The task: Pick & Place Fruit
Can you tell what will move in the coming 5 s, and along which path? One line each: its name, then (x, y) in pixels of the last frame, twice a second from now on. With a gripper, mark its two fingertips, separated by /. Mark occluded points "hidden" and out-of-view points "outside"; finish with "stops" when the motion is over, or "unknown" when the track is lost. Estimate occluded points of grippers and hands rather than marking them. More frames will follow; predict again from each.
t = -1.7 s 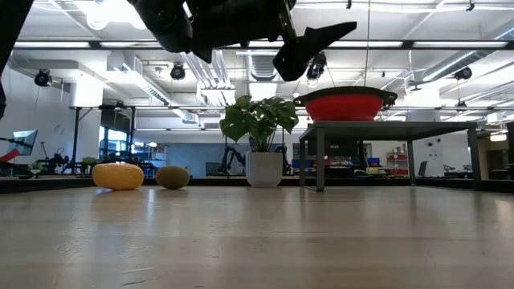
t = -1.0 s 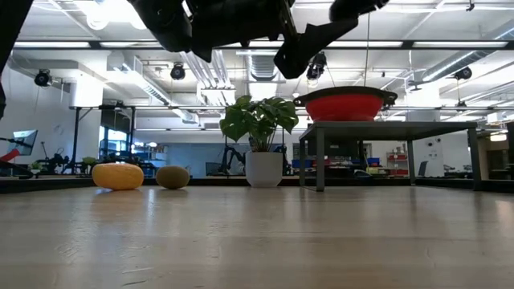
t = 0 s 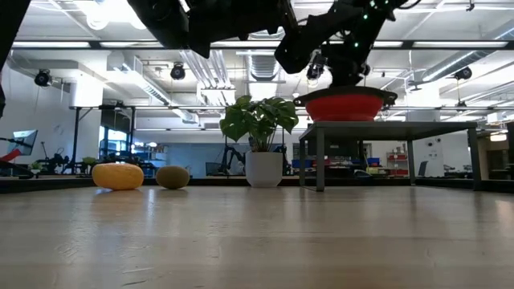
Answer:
robot's left gripper: (357, 10)/outside (357, 10)/outside (358, 10)/outside (356, 21)/outside (340, 47)/outside (235, 64)/(246, 46) (164, 75)/(183, 69) (128, 104)/(153, 108) (106, 135)/(132, 143) (100, 160)/(126, 167) (106, 172)/(133, 177)
robot's right gripper: (331, 98)/(338, 97) (331, 108)/(338, 107) (335, 109)/(344, 105) (333, 83)/(341, 82) (356, 44)/(359, 49) (376, 74)/(375, 80) (367, 88)/(367, 94) (368, 94)/(369, 101) (368, 91)/(368, 100) stops

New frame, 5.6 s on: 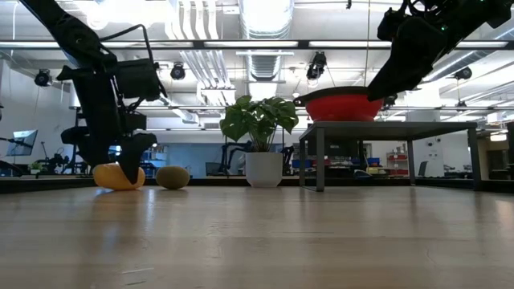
orange mango: (119, 177) (120, 177) (118, 177) (132, 171) (152, 152) (198, 99) (243, 62) (286, 32) (304, 16) (302, 8) (301, 6)
robot's left gripper: (109, 174)/(132, 178) (110, 174)/(129, 178) (109, 175)/(127, 178) (121, 172)/(139, 172) (144, 161)/(159, 153) (201, 113)/(212, 91) (248, 90)/(257, 55) (303, 47)/(308, 4) (311, 41)/outside (313, 29)/outside (313, 29)/outside
robot's right gripper: (368, 91)/(367, 100) (368, 92)/(367, 99) (368, 92)/(368, 98) (367, 93)/(366, 99) (360, 75)/(356, 85) (377, 6)/(355, 24) (360, 1)/outside (344, 22)/(327, 5) (329, 31)/(312, 2) (319, 29)/outside (316, 26)/(304, 3)

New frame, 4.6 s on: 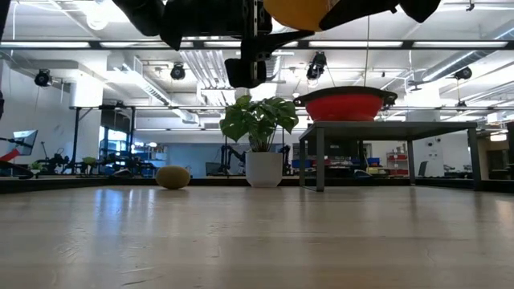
orange mango: (302, 6) (301, 6) (310, 3) (318, 1) (329, 7) (342, 32) (351, 59) (353, 71) hidden hidden hidden
robot's left gripper: (313, 29)/outside (313, 29)/outside (314, 36)/outside (312, 32)/outside (312, 42)/outside (311, 54)/outside (309, 60)/outside (304, 72)/(317, 14) (301, 77)/(314, 23) (301, 77)/(314, 23) (265, 102)/(282, 71)
robot's right gripper: (318, 29)/(303, 0) (315, 26)/(304, 3) (314, 25)/(303, 2) (322, 26)/(311, 3) (338, 11)/outside (341, 33)/(346, 33) (352, 64)/(361, 64) (353, 78)/(366, 78) (356, 91)/(369, 89) (356, 96)/(370, 94) (365, 72)/(377, 71)

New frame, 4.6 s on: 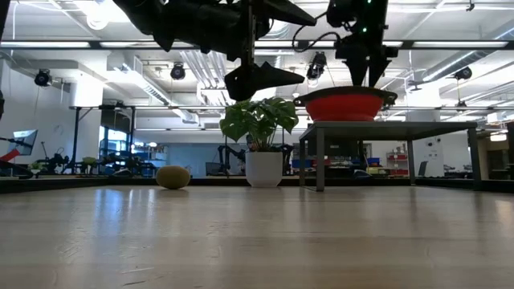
brown-green kiwi: (173, 177) (173, 177) (173, 177) (173, 177) (173, 177) (173, 177) (177, 171) (182, 160) (194, 134) (216, 85) (272, 34)
robot's left gripper: (301, 78)/(314, 23) (249, 105)/(267, 86) (192, 132)/(204, 138) (178, 142)/(175, 150) (171, 167)/(167, 174) (166, 182)/(162, 190) (166, 183)/(163, 188) (166, 181)/(166, 184) (183, 150)/(186, 137) (214, 110)/(210, 82) (280, 61)/(275, 38)
robot's right gripper: (357, 92)/(370, 90) (368, 67)/(379, 67) (383, 52)/(391, 53) (379, 55)/(388, 56) (378, 55)/(388, 56) (379, 55)/(388, 56) (380, 56)/(387, 56) (380, 56)/(387, 56) (374, 49)/(378, 52) (367, 5)/(362, 15) outside

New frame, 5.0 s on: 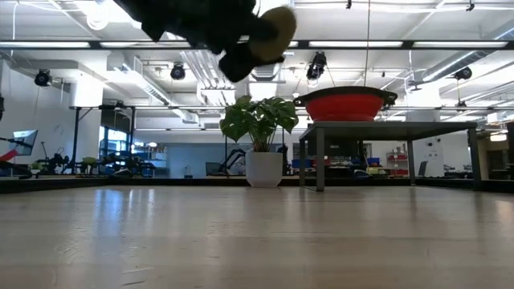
brown-green kiwi: (272, 34) (319, 21) (365, 8) hidden hidden hidden hidden hidden (353, 15) hidden hidden
robot's left gripper: (280, 61)/(275, 38) (308, 67)/(310, 36) (374, 38)/outside outside outside outside (391, 16)/outside (372, 56)/(372, 0) (323, 56)/(331, 13) (301, 27)/outside (300, 29)/outside
robot's right gripper: outside outside outside outside outside outside outside outside/(380, 6) (355, 17)/(349, 24) (337, 49)/(339, 54) (325, 84)/(329, 86)

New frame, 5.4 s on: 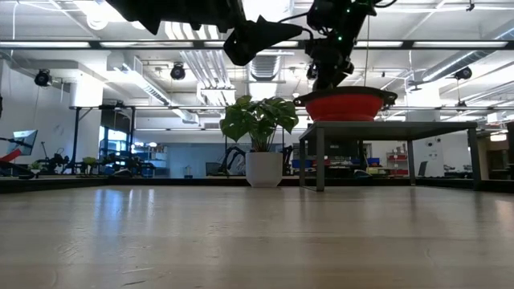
robot's left gripper: (300, 30)/outside (300, 30)/outside (297, 39)/outside (263, 78)/(245, 42) (126, 49)/outside outside outside outside outside outside outside
robot's right gripper: (319, 94)/(324, 95) (317, 94)/(323, 96) (325, 84)/(330, 86) (353, 37)/(352, 47) (380, 25)/(372, 42) (382, 32)/(374, 47) (365, 22)/(359, 39) stops

